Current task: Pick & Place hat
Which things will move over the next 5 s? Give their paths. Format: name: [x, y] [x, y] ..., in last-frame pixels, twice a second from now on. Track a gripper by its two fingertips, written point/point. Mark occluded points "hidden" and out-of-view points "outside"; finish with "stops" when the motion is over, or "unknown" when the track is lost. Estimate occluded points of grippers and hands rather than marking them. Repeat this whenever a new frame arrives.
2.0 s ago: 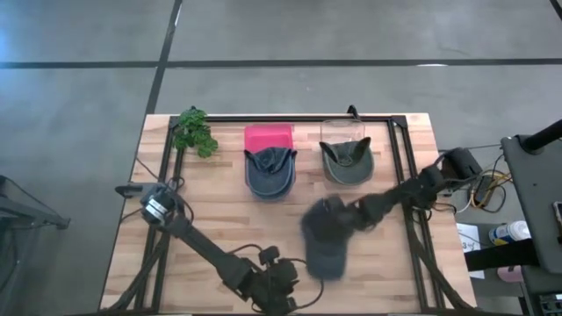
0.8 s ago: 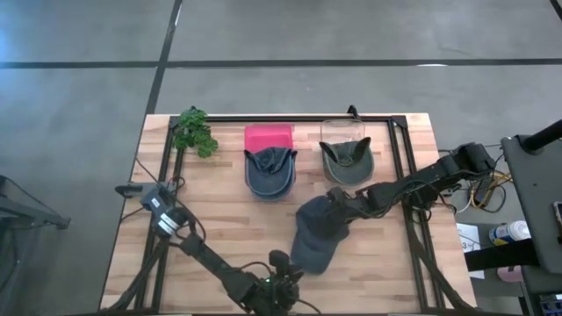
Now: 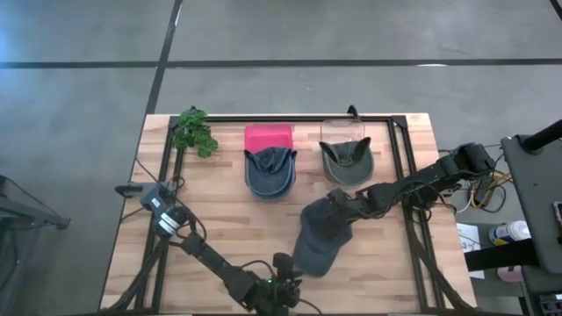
dark blue cap: [322, 236] [323, 237] [324, 234] [328, 227] [313, 222] [295, 209] [287, 200] [287, 200] [284, 203] [286, 215] [290, 231]
robot's left gripper: [302, 273]/[302, 279] [304, 263]/[304, 269] [311, 253]/[312, 259] [313, 245]/[313, 246] [287, 231]/[287, 231] [257, 211]/[258, 211] [256, 199]/[256, 199] [264, 212]/[264, 212] [253, 213]/[253, 213] [251, 213]/[251, 214] [254, 232]/[254, 232]
robot's right gripper: [323, 224]/[326, 223] [323, 230]/[326, 229] [317, 238]/[320, 237] [317, 241]/[320, 239] [328, 207]/[328, 204] [344, 192]/[346, 190] [314, 224]/[316, 222] [276, 200]/[279, 198] [291, 204]/[293, 201] [342, 207]/[344, 205] [337, 242]/[339, 242]

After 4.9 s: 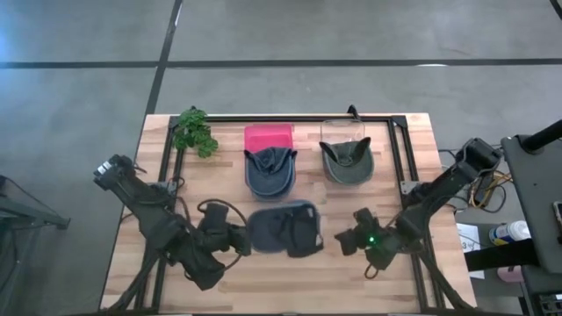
dark blue cap: [285, 228] [309, 243] [300, 220] [297, 230] [307, 239] [310, 239] stops
robot's left gripper: [252, 226]/[252, 226] [275, 242]/[275, 242] [262, 221]/[262, 221] [267, 229]/[267, 229] [281, 237]/[281, 237] [284, 236]/[284, 236] [285, 236]/[285, 236] [286, 236]/[286, 236] [286, 236]/[287, 236] [284, 240]/[284, 240] [285, 240]/[285, 240]
robot's right gripper: [335, 237]/[337, 236] [346, 254]/[348, 254] [355, 250]/[358, 250] [318, 232]/[320, 231] [311, 231]/[312, 230] [313, 239]/[315, 238] [340, 246]/[342, 244] [326, 252]/[328, 250] [308, 245]/[310, 243] [311, 238]/[313, 236] [337, 241]/[339, 239]

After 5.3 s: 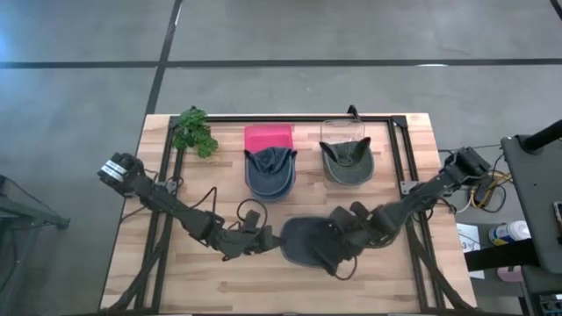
dark blue cap: [313, 243] [313, 240] [313, 239] [317, 237] [319, 236] [321, 233] [322, 222] [320, 183] [321, 156] [325, 151] [325, 143]
robot's left gripper: [286, 242]/[286, 242] [287, 240]/[287, 240] [287, 238]/[287, 238] [290, 237]/[290, 237] [290, 237]/[291, 237] [291, 237]/[291, 237] [294, 225]/[294, 225] [293, 190]/[293, 190] [292, 173]/[292, 173] [298, 166]/[298, 166] [300, 166]/[301, 167]
robot's right gripper: [330, 232]/[332, 230] [321, 228]/[323, 225] [340, 237]/[342, 234] [334, 249]/[335, 246] [338, 232]/[339, 229] [333, 206]/[335, 203] [349, 239]/[351, 236] [340, 232]/[343, 231] [325, 188]/[328, 190] [319, 172]/[322, 174] [318, 164]/[318, 164]

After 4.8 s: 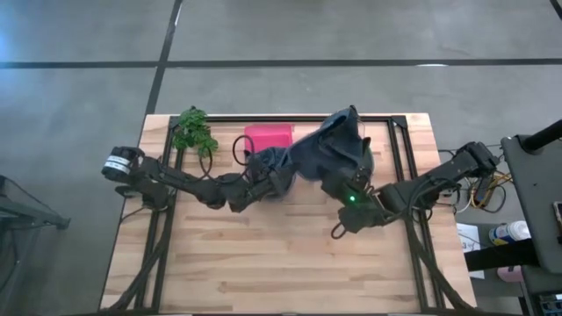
dark blue cap: [327, 147] [321, 135] [290, 138] [270, 156] [269, 156] [269, 160] stops
robot's left gripper: [300, 164]/[300, 164] [290, 176]/[293, 178] [253, 216]/[254, 222] [235, 215]/[237, 221] [232, 196]/[235, 200] [236, 190]/[239, 194] stops
robot's right gripper: [318, 166]/[319, 168] [321, 156]/[321, 156] [294, 162]/[294, 162] [280, 168]/[280, 168] [283, 167]/[283, 167] [280, 169]/[283, 169] [291, 173]/[296, 172] [282, 156]/[287, 156] [283, 162]/[286, 162] [282, 164]/[285, 163] [289, 164]/[294, 162]

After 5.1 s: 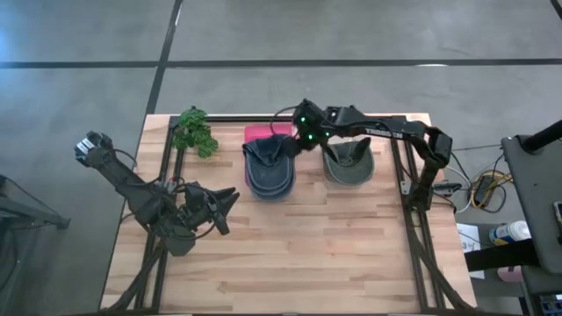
dark blue cap: [269, 162] [269, 163] [270, 164] [271, 164] [267, 169] [260, 176] [260, 176] [261, 175] [268, 163] stops
stack of blue caps: [270, 173] [270, 173] [271, 173] [271, 174] [266, 179] [259, 186] [259, 186] [260, 185] [268, 174] stops
pink plastic container: [269, 153] [269, 153] [270, 153] [272, 153] [268, 158] [263, 164] [263, 164] [263, 164] [267, 158] stops
robot's left gripper: [236, 189]/[240, 193] [236, 189]/[240, 192] [236, 189]/[240, 192] [237, 189]/[240, 192] [237, 189]/[240, 192] [237, 189]/[240, 192] [230, 210]/[233, 215] [228, 200]/[232, 203] [251, 190]/[254, 194] [249, 207]/[251, 213] [226, 194]/[229, 198]
robot's right gripper: [287, 154]/[293, 152] [279, 140]/[282, 140] [285, 151]/[288, 150] [273, 140]/[275, 137] [279, 170]/[281, 168] [270, 164]/[271, 161] [278, 157]/[279, 153] [297, 179]/[298, 174] [298, 190]/[300, 186] [303, 194]/[304, 189] [367, 169]/[370, 168]

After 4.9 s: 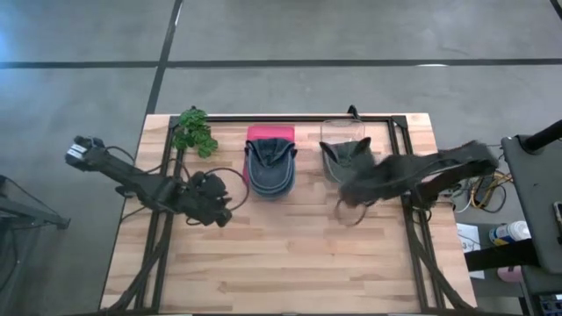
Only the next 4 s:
dark blue cap: [270, 162] [270, 162] [272, 162] [279, 160] stops
stack of blue caps: [270, 171] [270, 171] [272, 171] [280, 170] stops
pink plastic container: [269, 156] [269, 156] [270, 156] [278, 155] stops
gray-green cap: [347, 162] [347, 162] [344, 161] [334, 158] stops
clear plastic container: [344, 149] [344, 149] [342, 149] [334, 147] stops
robot's left gripper: [228, 194]/[232, 199] [228, 178]/[232, 180] [233, 162]/[236, 163] [251, 163]/[254, 164] [249, 158]/[253, 159] [256, 184]/[258, 187] [256, 196]/[257, 199] [247, 185]/[248, 189] unknown
robot's right gripper: [355, 180]/[357, 179] [374, 156]/[376, 156] [369, 150]/[371, 151] [352, 151]/[354, 151] [349, 144]/[351, 143] [360, 144]/[362, 143] [366, 152]/[367, 151] [379, 167]/[378, 166] unknown

